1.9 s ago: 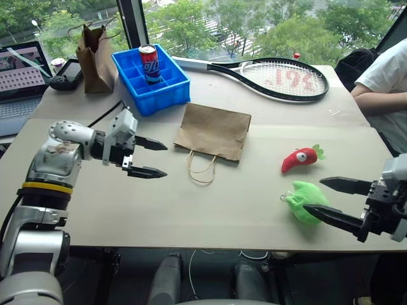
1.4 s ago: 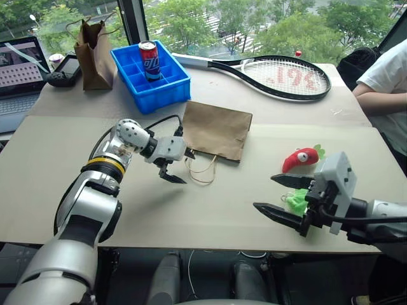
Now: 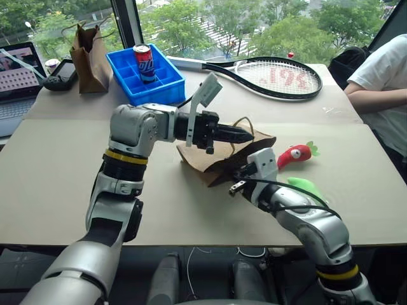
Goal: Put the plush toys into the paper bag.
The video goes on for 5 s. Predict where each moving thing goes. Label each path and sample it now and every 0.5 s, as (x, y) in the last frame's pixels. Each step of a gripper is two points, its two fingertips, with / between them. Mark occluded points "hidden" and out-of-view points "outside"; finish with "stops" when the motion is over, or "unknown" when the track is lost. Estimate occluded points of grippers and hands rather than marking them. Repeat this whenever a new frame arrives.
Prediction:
brown paper bag: (223, 155) (220, 153) (217, 143) (218, 146) (224, 148) (229, 151) (233, 154) (229, 157) (224, 157) (221, 158) (202, 166)
green plush toy: (306, 201) (306, 201) (306, 201) (307, 202) (309, 204) (311, 206) (316, 197) (307, 167) (297, 147) (252, 172) (222, 182)
left gripper: (253, 135)/(254, 138) (243, 86)/(244, 88) (247, 48)/(247, 50) (255, 65)/(256, 68) (256, 85)/(257, 87) (256, 105)/(257, 107) (257, 116)/(259, 119) (260, 115)/(261, 117) (263, 114)/(265, 116) (277, 110)/(277, 112) (273, 116)/(274, 119)
right gripper: (224, 165)/(220, 168) (222, 173)/(219, 177) (222, 174)/(219, 177) (233, 178)/(230, 182) (265, 189)/(262, 193) (297, 200)/(294, 205) (317, 194)/(313, 199) (309, 165)/(304, 171) (300, 146)/(295, 152) (255, 169)/(251, 174) (215, 178)/(212, 182)

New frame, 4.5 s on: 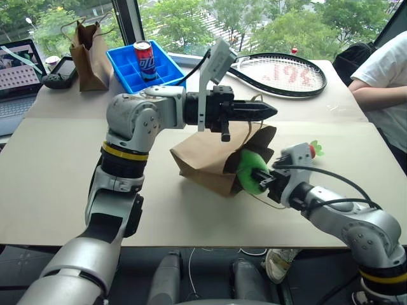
brown paper bag: (221, 158) (202, 166) (205, 160) (191, 166) (200, 171) (198, 170) (195, 167) (191, 165) (187, 163) (182, 162) (184, 159)
green plush toy: (252, 172) (222, 182) (217, 169) (209, 169) (212, 171) hidden (202, 165) (202, 165) hidden hidden hidden
red chili plush toy: (300, 156) (300, 156) (300, 156) (300, 156) (300, 156) (296, 154) (273, 149) (241, 149) (222, 151) (203, 154) (206, 156)
left gripper: (277, 110)/(277, 112) (273, 116)/(274, 119) (261, 118)/(262, 121) (257, 122)/(258, 125) (242, 124)/(243, 126) (240, 122)/(240, 124) (232, 117)/(232, 119) (227, 112)/(227, 115) (226, 108)/(226, 111) (225, 104)/(225, 107) (225, 104)/(225, 106)
right gripper: (255, 169)/(251, 174) (215, 178)/(212, 182) (217, 165)/(214, 170) (208, 164)/(204, 170) (251, 164)/(233, 173) (280, 150)/(265, 157) (272, 149)/(263, 156) (245, 152)/(239, 161) (228, 148)/(221, 160) (211, 144)/(203, 160) (251, 149)/(235, 158)

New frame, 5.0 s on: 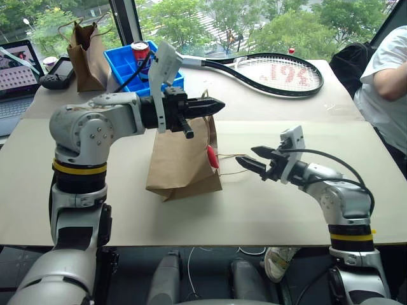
brown paper bag: (184, 159) (182, 159) (183, 161) (199, 141) (207, 147) (212, 151) (213, 151) (215, 151) (219, 152) (223, 152) (228, 158)
green plush toy: hidden hidden hidden (209, 138) hidden (213, 156) (214, 156) hidden hidden hidden hidden
red chili plush toy: (206, 156) (203, 156) (205, 157) (204, 128) (210, 136) (215, 140) (216, 140) hidden hidden hidden hidden
left gripper: (225, 104)/(225, 106) (227, 105)/(227, 107) (226, 104)/(226, 107) (199, 75)/(199, 77) (191, 76)/(192, 79) (189, 101)/(192, 111) (178, 134)/(186, 157) (187, 141)/(196, 162) (195, 144)/(200, 156) (203, 147)/(204, 150) (195, 142)/(195, 152)
right gripper: (251, 149)/(235, 158) (245, 166)/(243, 169) (235, 155)/(232, 157) (235, 96)/(233, 98) (229, 89)/(227, 92) (241, 115)/(235, 121) (257, 148)/(246, 159) (248, 158)/(242, 165) (248, 160)/(244, 165) (247, 161)/(245, 164) (282, 173)/(280, 175)

